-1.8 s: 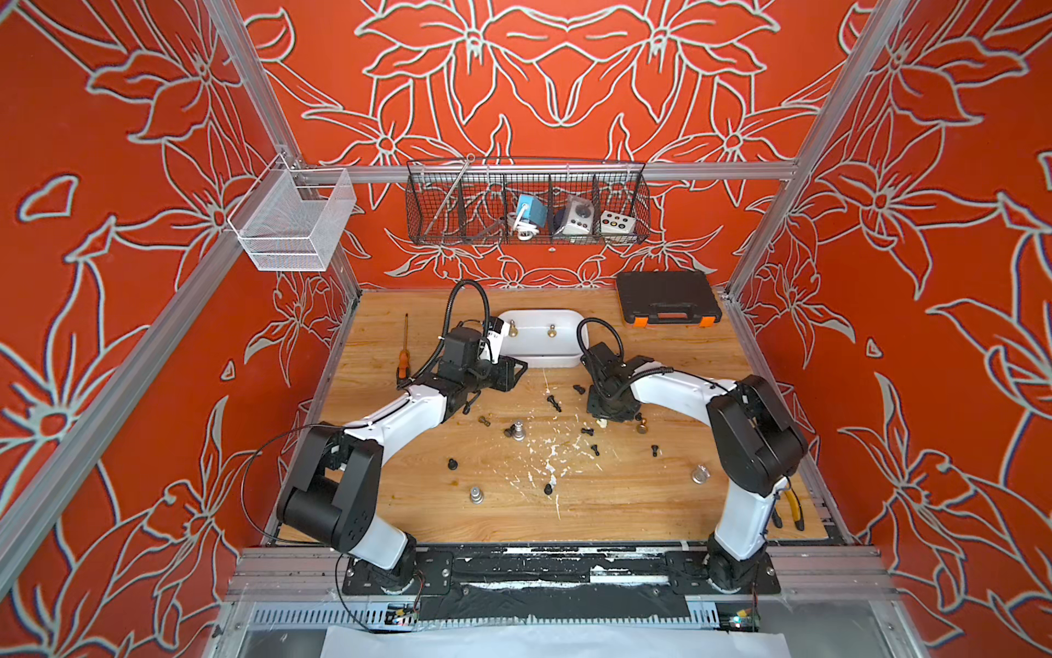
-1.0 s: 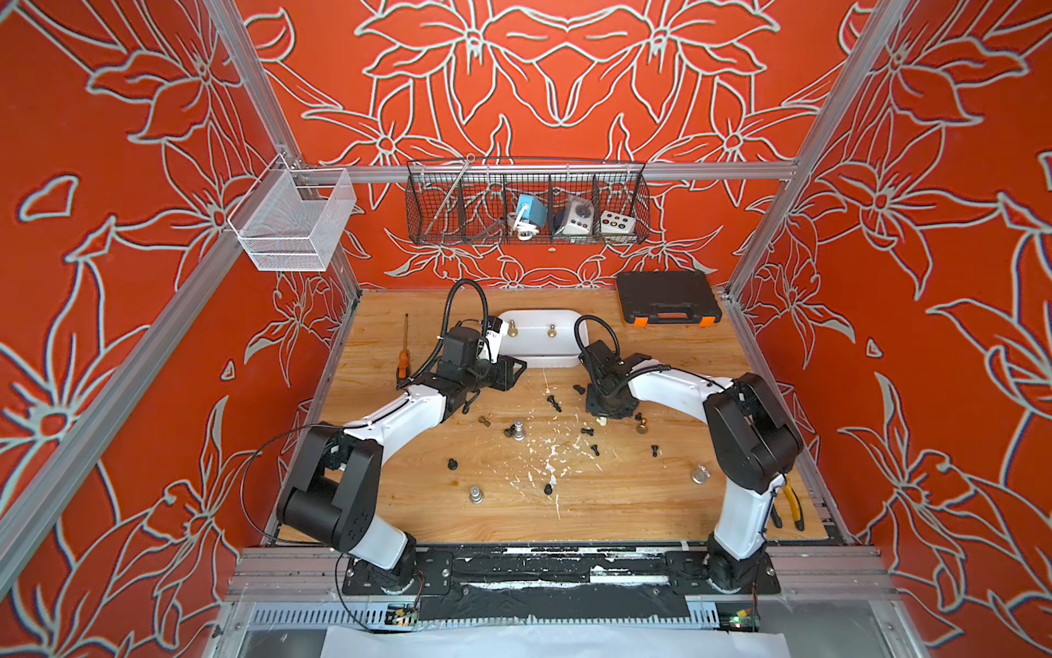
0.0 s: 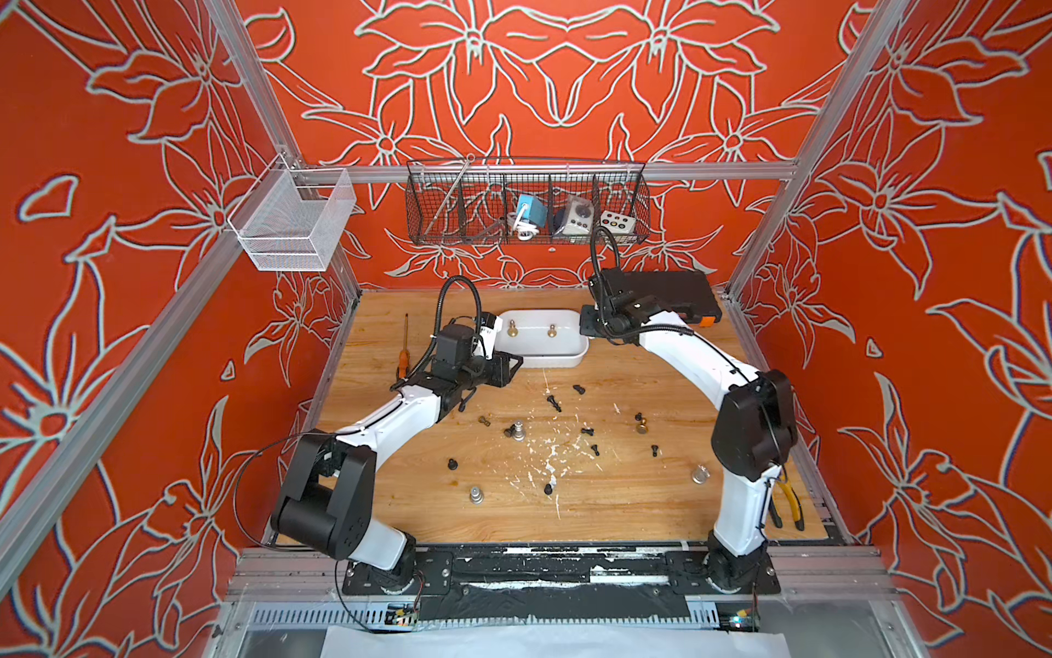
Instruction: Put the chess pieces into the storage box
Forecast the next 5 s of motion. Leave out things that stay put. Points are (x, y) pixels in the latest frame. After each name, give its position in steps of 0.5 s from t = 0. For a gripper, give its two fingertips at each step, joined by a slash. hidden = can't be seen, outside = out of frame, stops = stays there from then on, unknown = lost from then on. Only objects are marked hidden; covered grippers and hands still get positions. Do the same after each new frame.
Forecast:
robot's left gripper: (510, 358)/(522, 360) (507, 363)/(518, 365) (506, 364)/(517, 366) (505, 362)/(517, 364) (505, 364)/(516, 366) (504, 365)/(516, 367) (503, 372)/(515, 376) (508, 392)/(519, 397) (518, 411)/(529, 418) (518, 417)/(530, 424) (518, 420)/(530, 427)
robot's right gripper: (586, 323)/(595, 324) (574, 320)/(582, 320) (570, 322)/(578, 321) (567, 322)/(578, 321) (567, 322)/(578, 322) (570, 315)/(582, 314) (584, 322)/(598, 320) (605, 364)/(621, 361) (613, 373)/(630, 370) stops

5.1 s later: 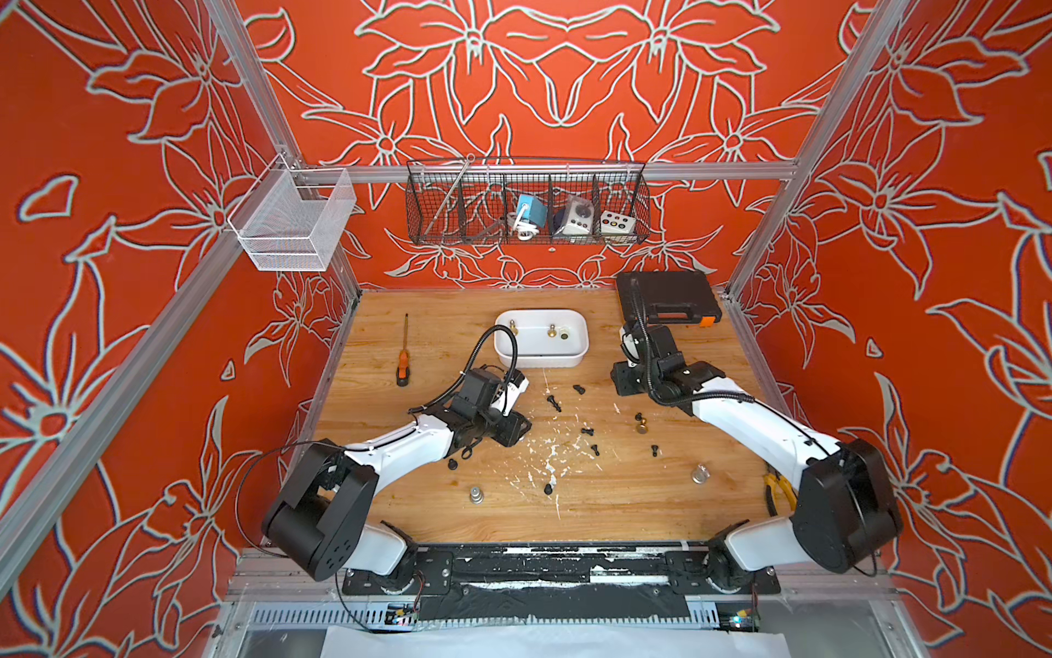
silver chess piece: hidden hidden hidden (523, 438) (527, 439) (534, 433) (546, 408) (546, 352) (543, 330) hidden hidden
black chess piece: hidden hidden hidden hidden hidden hidden (506, 428) (505, 418) (506, 410) (512, 405) (519, 403)
robot's left gripper: (518, 420)/(530, 427) (519, 422)/(529, 428) (522, 423)/(530, 428) (522, 425)/(528, 429) (526, 428)/(530, 430) (533, 421)/(537, 423) (542, 396)/(545, 398) (543, 339)/(547, 341) (540, 317)/(544, 318) stops

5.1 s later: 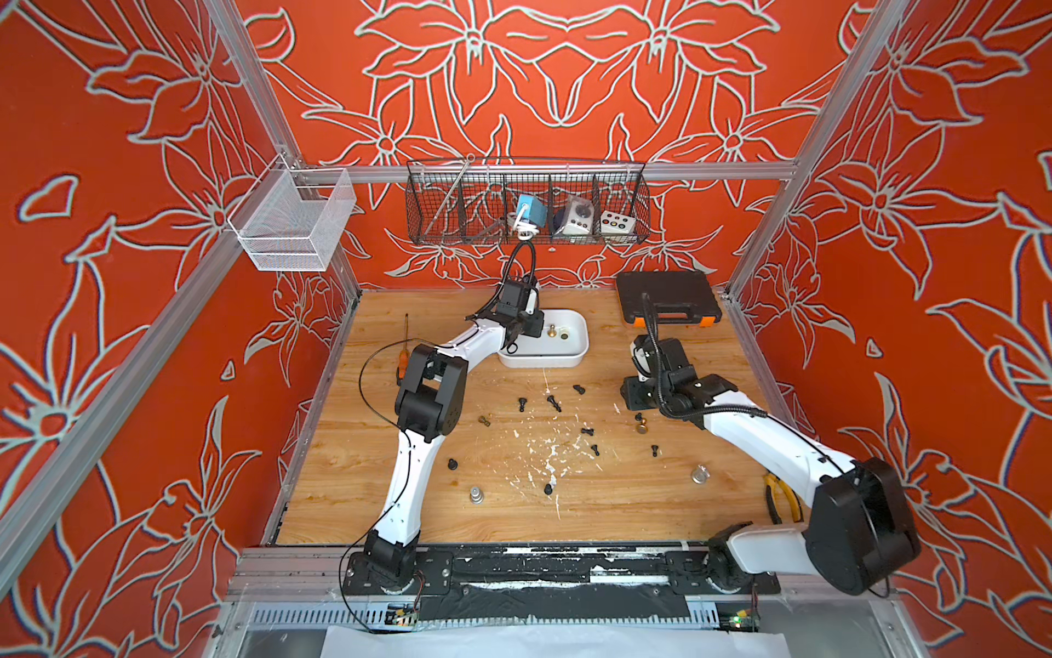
robot's left gripper: (534, 317)/(538, 318) (533, 318)/(540, 319) (533, 315)/(544, 317) (531, 295)/(543, 298) (526, 310)/(539, 312) (520, 309)/(533, 313) (514, 339)/(527, 342) (515, 352)/(527, 355) stops
robot's right gripper: (622, 390)/(638, 389) (623, 391)/(639, 389) (624, 391)/(640, 390) (625, 392)/(643, 390) (625, 392)/(643, 390) (624, 395)/(641, 393) (634, 407)/(652, 407) (638, 415)/(655, 415) (637, 423)/(654, 423) stops

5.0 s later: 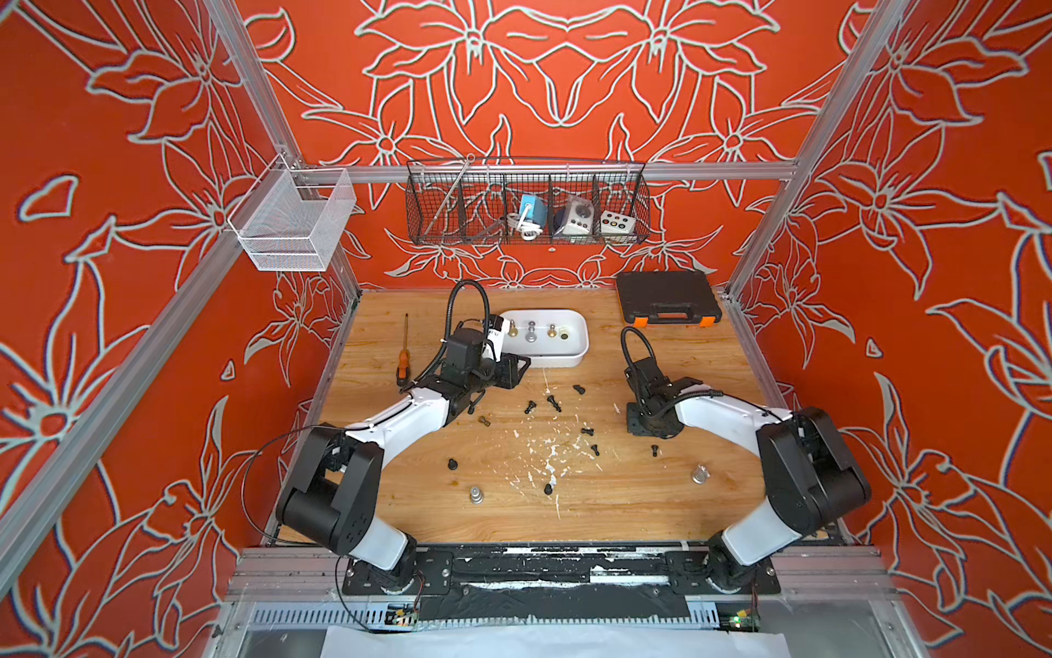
robot's right gripper: (638, 427)/(649, 428) (640, 427)/(650, 427) (654, 409)/(665, 410) (640, 364)/(650, 365) (597, 336)/(605, 335) (571, 332)/(579, 330) (564, 332)/(575, 330) (562, 332)/(575, 330) (563, 332)/(577, 330) (571, 332)/(587, 329) (591, 355)/(607, 353)

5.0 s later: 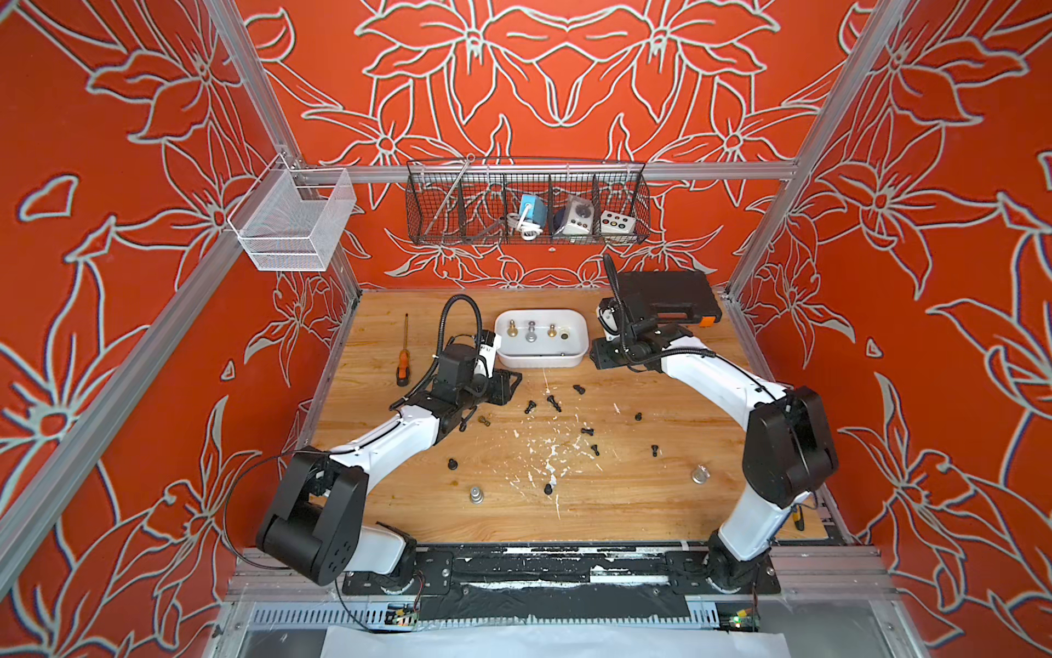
robot's left gripper: (508, 375)/(521, 377) (508, 375)/(521, 378) (510, 379)/(523, 381) (515, 388)/(528, 391) (524, 398)/(538, 402) (527, 400)/(541, 405) (527, 407)/(539, 411) (531, 407)/(540, 410) (533, 408)/(540, 410) (534, 407)/(540, 410) (543, 383)/(550, 386)
robot's right gripper: (591, 355)/(607, 353) (605, 370)/(621, 368) (608, 373)/(624, 372) (609, 374)/(625, 374) (612, 380)/(629, 380) (614, 381)/(631, 381) stops

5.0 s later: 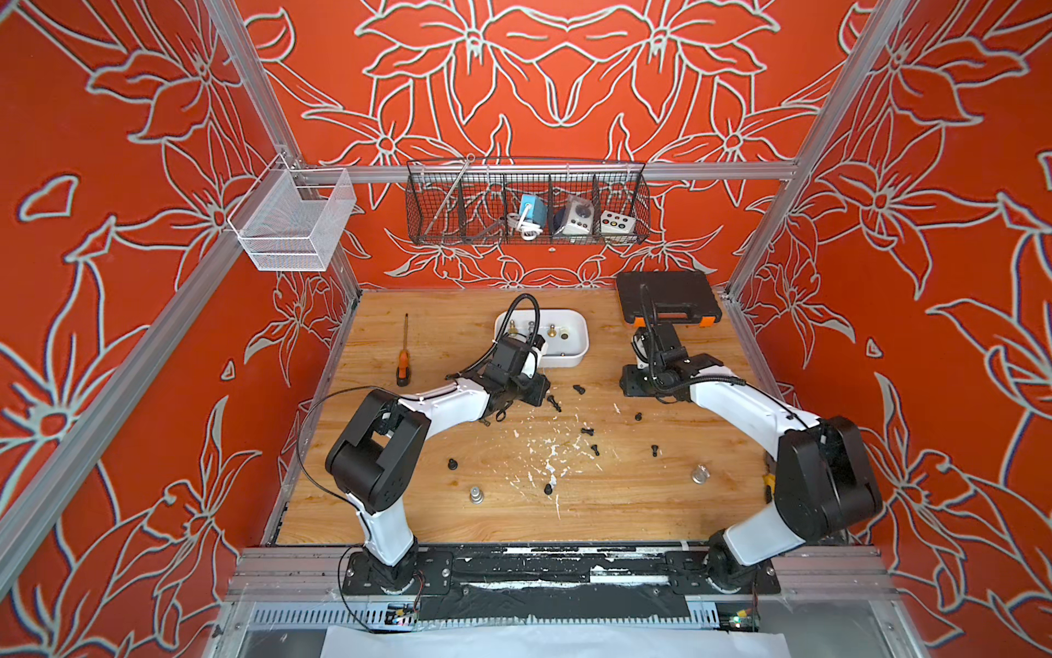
black chess piece: hidden (561, 370) (600, 378) (594, 385) (589, 389) hidden hidden hidden hidden hidden hidden
robot's left gripper: (543, 383)/(550, 386) (549, 345)/(555, 347) (540, 338)/(547, 340) (538, 341)/(545, 342) (520, 348)/(528, 349) (515, 360)/(523, 361) stops
robot's right gripper: (621, 383)/(639, 384) (623, 384)/(641, 384) (627, 386)/(644, 387) (619, 385)/(635, 383) (593, 382)/(606, 375) (589, 396)/(602, 390) (586, 394)/(599, 389) (588, 389)/(600, 385) (594, 389)/(602, 386) (596, 388)/(603, 386) (587, 351)/(594, 349)

